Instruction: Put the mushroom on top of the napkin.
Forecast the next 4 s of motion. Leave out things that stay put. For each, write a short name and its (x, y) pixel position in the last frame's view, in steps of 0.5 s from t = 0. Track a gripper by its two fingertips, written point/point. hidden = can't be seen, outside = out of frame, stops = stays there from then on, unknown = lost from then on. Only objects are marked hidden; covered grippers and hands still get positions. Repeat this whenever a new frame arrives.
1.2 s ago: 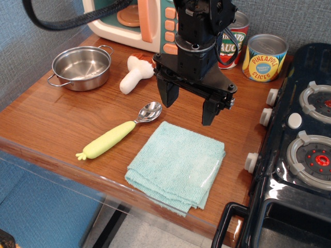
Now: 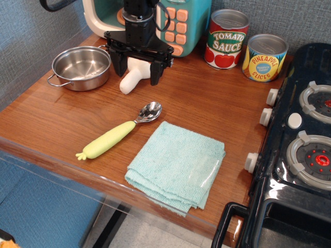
white and brown toy mushroom: (138, 71) (139, 70) (141, 66) (161, 52) hidden (183, 149) (185, 156) (189, 165) (190, 171)
black robot gripper: (120, 76)/(154, 85) (121, 84)/(151, 91) (130, 85)/(146, 89) (156, 84)/(168, 88) (173, 141)/(184, 147) (170, 172)/(185, 181) (164, 166)/(192, 180) (161, 155)/(201, 173) (159, 148)/(207, 169)

